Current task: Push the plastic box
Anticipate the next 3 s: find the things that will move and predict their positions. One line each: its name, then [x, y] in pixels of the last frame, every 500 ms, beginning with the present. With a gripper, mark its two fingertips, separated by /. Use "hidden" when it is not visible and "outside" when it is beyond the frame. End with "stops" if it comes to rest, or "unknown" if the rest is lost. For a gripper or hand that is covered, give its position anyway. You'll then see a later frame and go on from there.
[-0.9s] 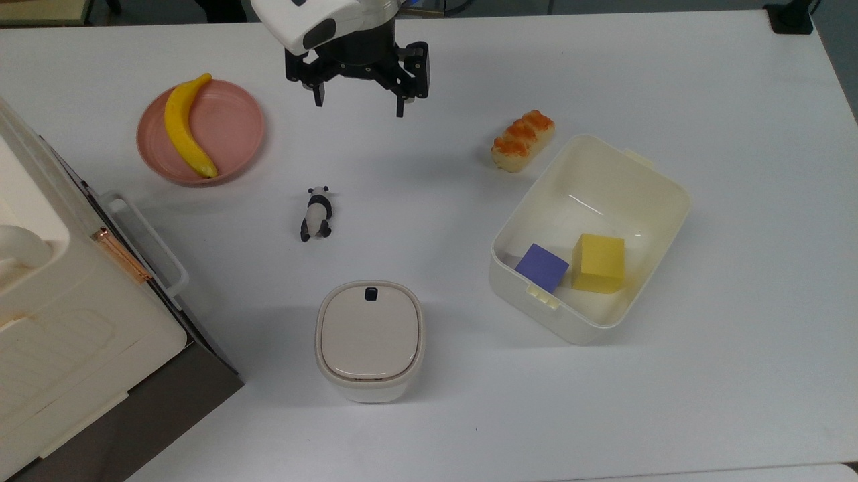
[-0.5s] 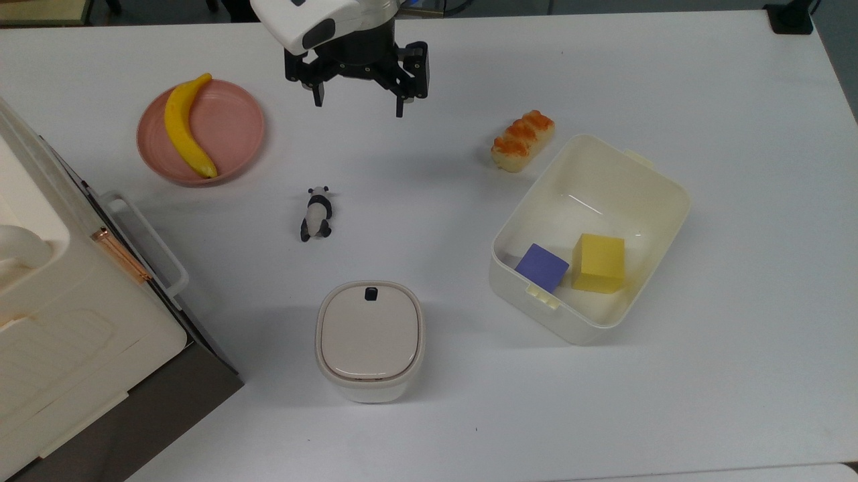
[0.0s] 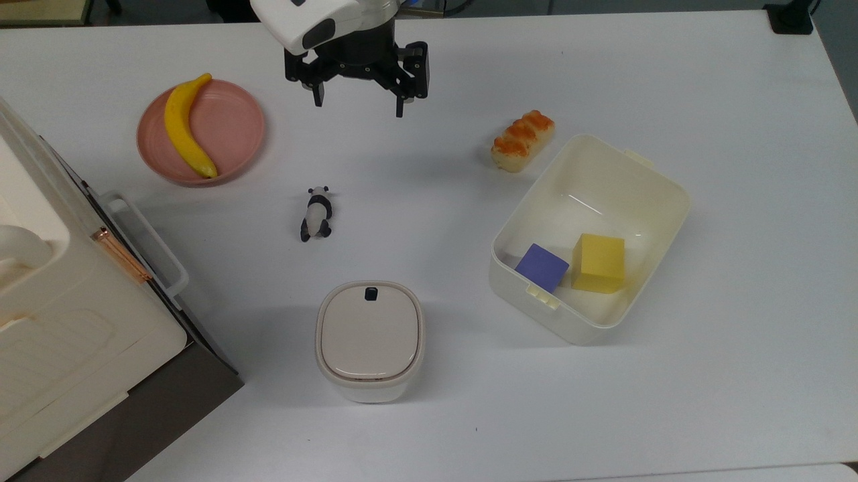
translucent cream plastic box: [589, 238] [589, 238] [589, 238] [589, 238] [602, 246] [635, 264] [635, 264]
blue cube: [542, 269] [542, 269] [542, 269] [542, 269] [553, 276] [587, 295] [587, 295]
yellow cube: [599, 262] [599, 262] [599, 262] [599, 263] [611, 269] [645, 285] [645, 285]
gripper: [325, 101]/[397, 111] [326, 106]/[399, 107] [394, 128]/[452, 95] [483, 183]/[520, 144] [517, 218]/[547, 177] [554, 235]/[582, 194] [428, 155]/[493, 141]

